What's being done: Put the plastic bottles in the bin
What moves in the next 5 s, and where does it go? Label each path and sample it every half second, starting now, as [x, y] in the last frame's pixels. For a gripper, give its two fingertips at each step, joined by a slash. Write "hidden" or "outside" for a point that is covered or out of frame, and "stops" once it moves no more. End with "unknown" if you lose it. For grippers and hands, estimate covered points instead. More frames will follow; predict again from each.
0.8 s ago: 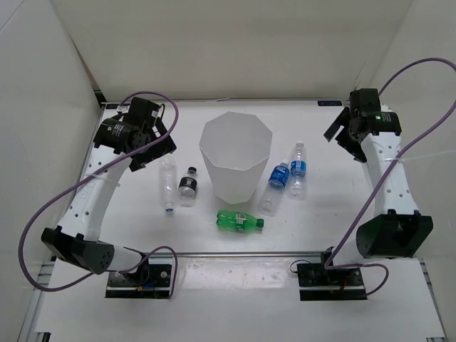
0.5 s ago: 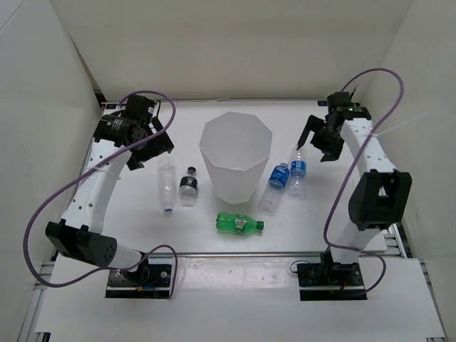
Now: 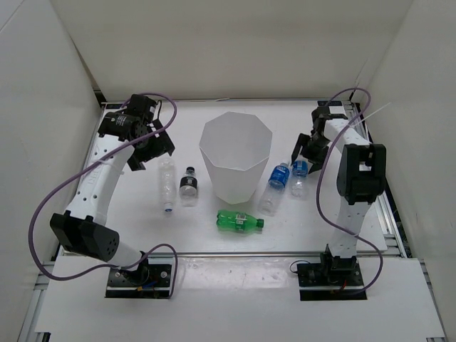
clear bottle with blue label: [299, 170] [295, 112] [257, 141] hidden hidden hidden hidden hidden hidden hidden hidden
clear unlabelled bottle: [167, 184] [167, 184] [167, 184] [162, 186] [158, 129] [211, 99] [221, 139] [223, 159] hidden hidden hidden
clear bottle with blue label: [274, 188] [274, 188] [274, 188] [274, 188] [274, 188] [274, 188] [274, 188] [276, 189] [268, 136] [248, 122] [235, 145]
small bottle with black label: [188, 187] [188, 187] [188, 187] [188, 187] [188, 187] [188, 187] [188, 187] [188, 187] [188, 187] [188, 187] [185, 174]
robot's left gripper: [145, 167]/[169, 154] [146, 173]/[169, 161] [146, 180]/[168, 170] [153, 193]/[170, 187] [152, 140]/[167, 130] [204, 101]/[224, 96] [211, 116]/[239, 114] [140, 148]/[167, 137] [156, 176]/[178, 165] [173, 183]/[193, 174] [182, 181]/[194, 176]
robot's right gripper: [293, 165]/[310, 173] [304, 130]/[315, 136] [224, 105]/[250, 105] [247, 112]/[275, 111] [270, 130]/[299, 133] [294, 135]/[316, 150] [274, 169]/[295, 180] [270, 181]/[284, 188] [275, 83]/[291, 90] [238, 111]/[263, 116] [268, 131]/[295, 131]

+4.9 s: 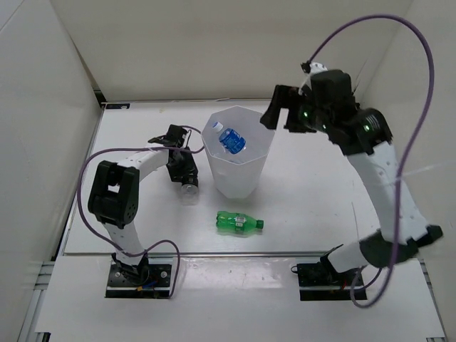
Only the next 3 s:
small bottle with black label: [190, 185] [161, 117] [228, 142] [254, 152] stops
green plastic bottle: [239, 222] [239, 222] [239, 222] [239, 222] [237, 219] [232, 212] [238, 131]
robot's left gripper: [184, 181]/[196, 176] [152, 118]/[164, 108] [230, 115]/[253, 112] [177, 115]/[205, 108] [141, 173]/[169, 165] [131, 179]/[158, 169] [128, 188]/[154, 176]
robot's right gripper: [262, 119]/[289, 121] [278, 166]/[305, 165] [269, 195]/[293, 189] [244, 224]/[260, 204] [236, 230]/[247, 210] [235, 225]/[245, 211] [234, 127]/[258, 116]

